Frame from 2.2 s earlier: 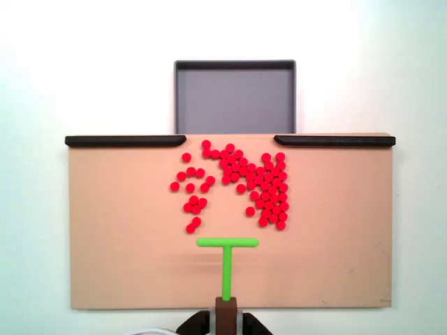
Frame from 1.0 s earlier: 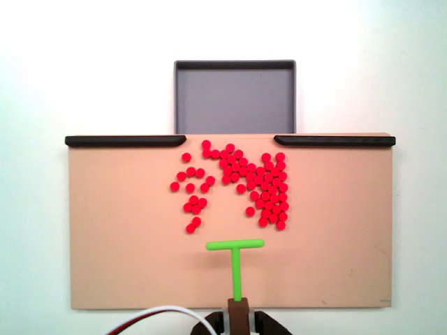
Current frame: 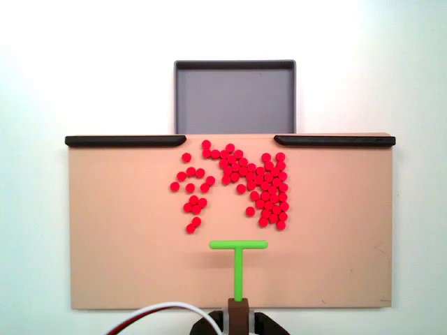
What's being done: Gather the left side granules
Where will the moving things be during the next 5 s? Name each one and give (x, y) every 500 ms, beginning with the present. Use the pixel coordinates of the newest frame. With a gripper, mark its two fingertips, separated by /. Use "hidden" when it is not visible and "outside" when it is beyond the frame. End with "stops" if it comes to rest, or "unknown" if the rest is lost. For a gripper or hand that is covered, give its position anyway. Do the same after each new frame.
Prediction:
green T-shaped pusher: (238, 281) (238, 281) (243, 281) (226, 274) (190, 261) (163, 246) (158, 244) (135, 214) (134, 201) (130, 195) (131, 200)
black robot gripper: (222, 311)/(256, 313) (219, 310)/(253, 315) (214, 305)/(245, 320) (190, 289)/(212, 313) (149, 263)/(162, 294) (117, 242)/(128, 274) (112, 238)/(119, 270) (87, 205)/(94, 237) (88, 188)/(92, 220) (85, 181)/(88, 213) (87, 185)/(90, 217)

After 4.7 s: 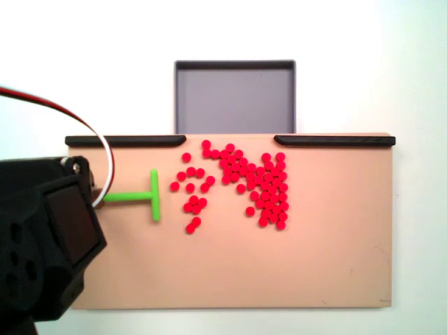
green T-shaped pusher: (129, 197) (133, 202) (135, 202) (143, 200) (151, 198) (160, 196) (168, 193) (177, 191) (181, 189) (184, 188) (188, 195)
red granule: (175, 186) (175, 186) (175, 186) (178, 186) (184, 186) (192, 185) (201, 185) (209, 184) (213, 184) (216, 184) (218, 184)
red granule: (182, 177) (182, 177) (182, 177) (182, 177) (186, 176) (193, 176) (201, 175) (209, 175) (213, 175) (216, 175) (218, 175)
red granule: (191, 172) (191, 172) (191, 172) (191, 172) (193, 171) (196, 168) (200, 165) (204, 162) stops
red granule: (200, 173) (200, 173) (200, 173) (200, 173) (201, 173) (205, 172) (210, 170) (214, 168) (216, 167) stops
red granule: (190, 188) (190, 188) (190, 188) (190, 188) (193, 188) (199, 190) (204, 191) (210, 193) (213, 193) (215, 193) (217, 193)
red granule: (205, 188) (205, 188) (205, 188) (205, 188) (205, 188) (208, 188) (213, 189) (217, 189) (220, 189) (223, 189) (225, 189)
red granule: (210, 181) (210, 181) (210, 181) (210, 181) (210, 181) (212, 181) (215, 180) (218, 180) (221, 180) (223, 180) (226, 180)
red granule: (193, 200) (193, 200) (193, 200) (193, 200) (193, 200) (198, 200) (204, 201) (209, 202) (212, 202) (215, 202) (217, 202)
red granule: (203, 203) (203, 203) (203, 203) (203, 203) (203, 203) (207, 204) (212, 205) (217, 206) (220, 206) (223, 206) (225, 207)
red granule: (188, 208) (188, 208) (188, 208) (188, 208) (188, 208) (194, 209) (201, 210) (209, 211) (212, 211) (215, 211) (217, 211)
red granule: (196, 209) (196, 209) (196, 209) (196, 209) (196, 209) (200, 212) (205, 215) (210, 219) stops
black robot gripper: (85, 182)/(87, 214) (89, 186)/(92, 218) (93, 186)/(94, 218) (103, 184)/(104, 216) (113, 181)/(113, 213) (124, 179)/(124, 211) (135, 177)/(135, 209) (145, 174)/(145, 206) (150, 173)/(150, 205) (153, 172)/(153, 204) (159, 183)/(161, 213)

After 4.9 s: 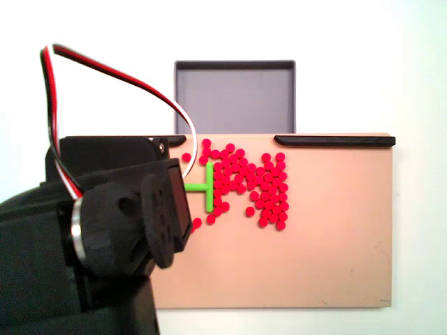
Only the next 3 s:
green T-shaped pusher: (186, 187) (197, 225) (209, 264) (222, 294) (234, 294) (232, 294) (230, 294)
black robot gripper: (156, 171)/(156, 203) (171, 230)/(184, 250) (187, 288)/(212, 297) (204, 334)/(239, 334) (217, 334)/(253, 334) (213, 334)/(248, 334) (211, 334)/(247, 334)

